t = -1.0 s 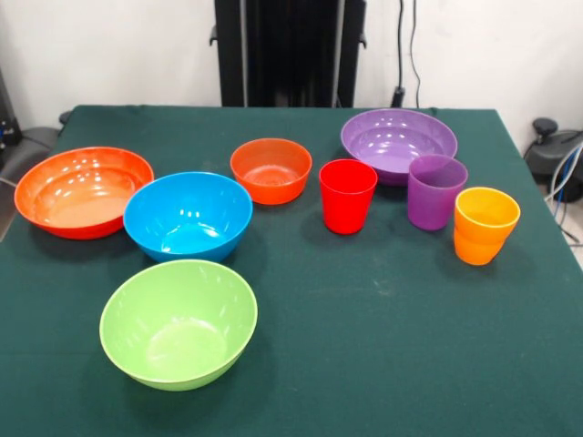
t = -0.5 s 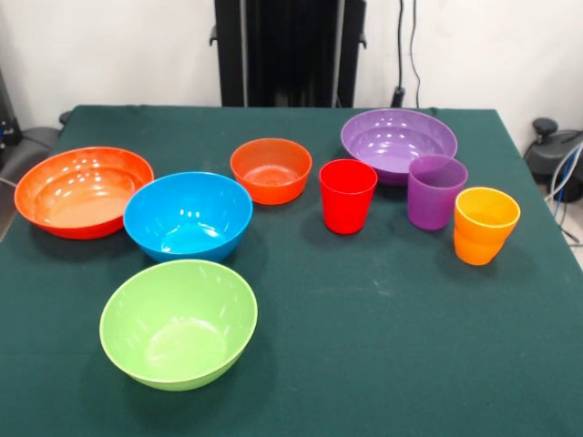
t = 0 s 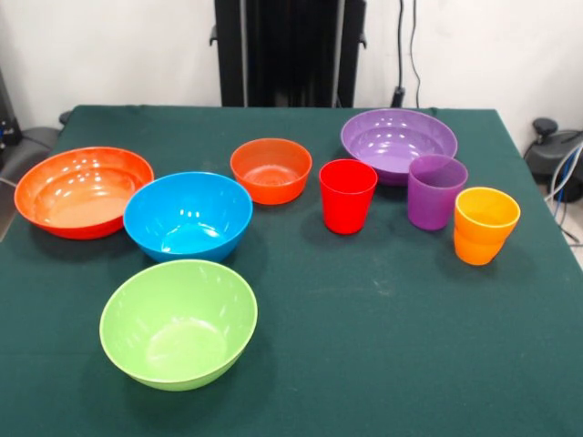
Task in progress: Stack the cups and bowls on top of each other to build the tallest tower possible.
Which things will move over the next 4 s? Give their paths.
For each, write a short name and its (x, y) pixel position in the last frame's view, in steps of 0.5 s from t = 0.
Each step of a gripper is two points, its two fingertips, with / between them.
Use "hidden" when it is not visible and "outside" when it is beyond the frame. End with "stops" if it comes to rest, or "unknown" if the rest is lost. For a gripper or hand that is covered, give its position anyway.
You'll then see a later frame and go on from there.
blue cup: hidden hidden hidden hidden (4, 268) (13, 271) (19, 258) (15, 221) (2, 189)
gripper: outside outside outside outside outside (2, 280)/(2, 280) (9, 275)/(9, 275) (8, 235)/(8, 235) outside

